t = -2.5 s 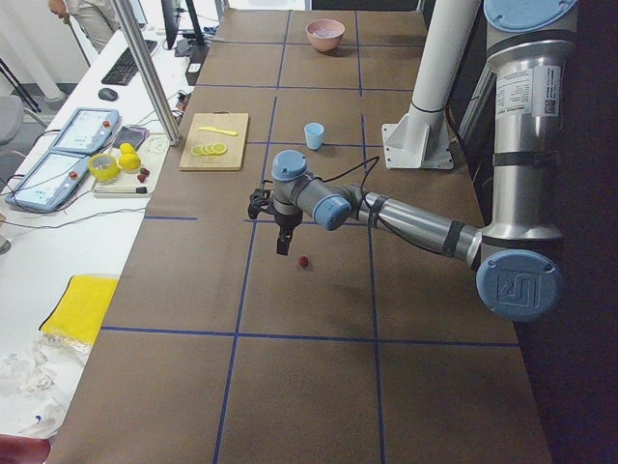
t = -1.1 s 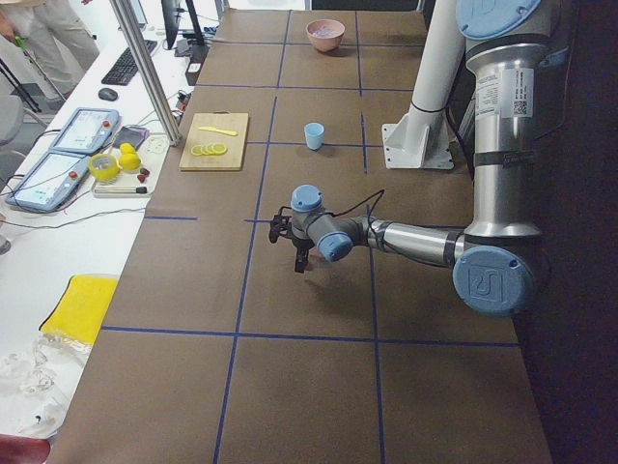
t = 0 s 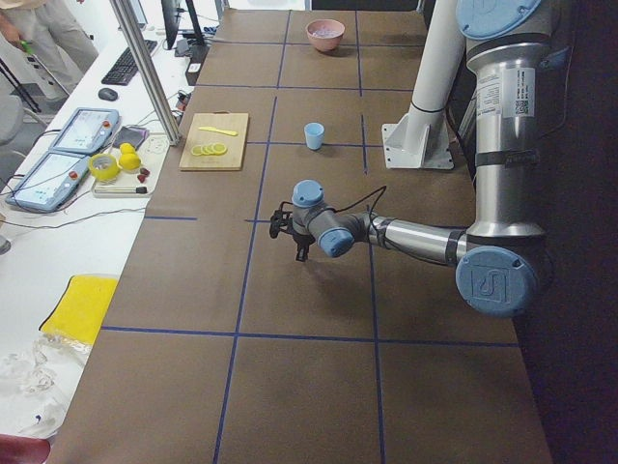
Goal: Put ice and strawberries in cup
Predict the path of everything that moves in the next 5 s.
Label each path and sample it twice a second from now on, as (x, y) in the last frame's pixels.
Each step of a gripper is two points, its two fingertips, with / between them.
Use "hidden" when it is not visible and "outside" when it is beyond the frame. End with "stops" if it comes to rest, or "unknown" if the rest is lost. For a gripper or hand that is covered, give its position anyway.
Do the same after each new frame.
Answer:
black robot gripper: (300, 261)/(302, 257) (305, 220)/(308, 217) (310, 180)/(314, 176) (315, 139)/(320, 135) (317, 133)/(322, 129) (318, 129)/(323, 125) (319, 128)/(322, 124) (302, 155)/(303, 150) (279, 192)/(275, 186) (274, 248)/(272, 241) (271, 306)/(272, 298)

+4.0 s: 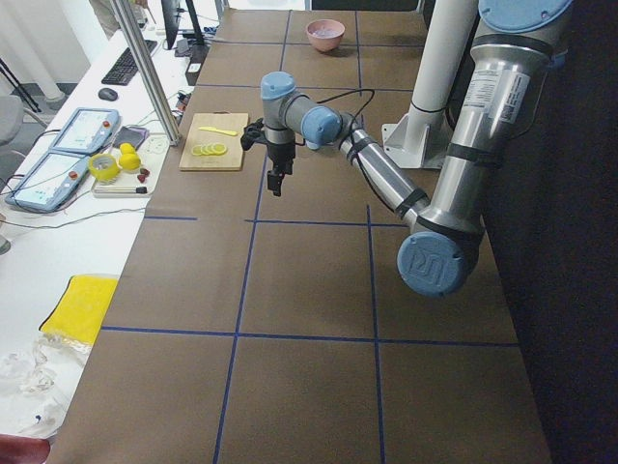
black robot gripper: (277, 195)/(272, 189) (274, 253)/(272, 247) (271, 312)/(272, 304) (269, 359)/(273, 350) (270, 366)/(274, 357) (272, 369)/(276, 360) stops

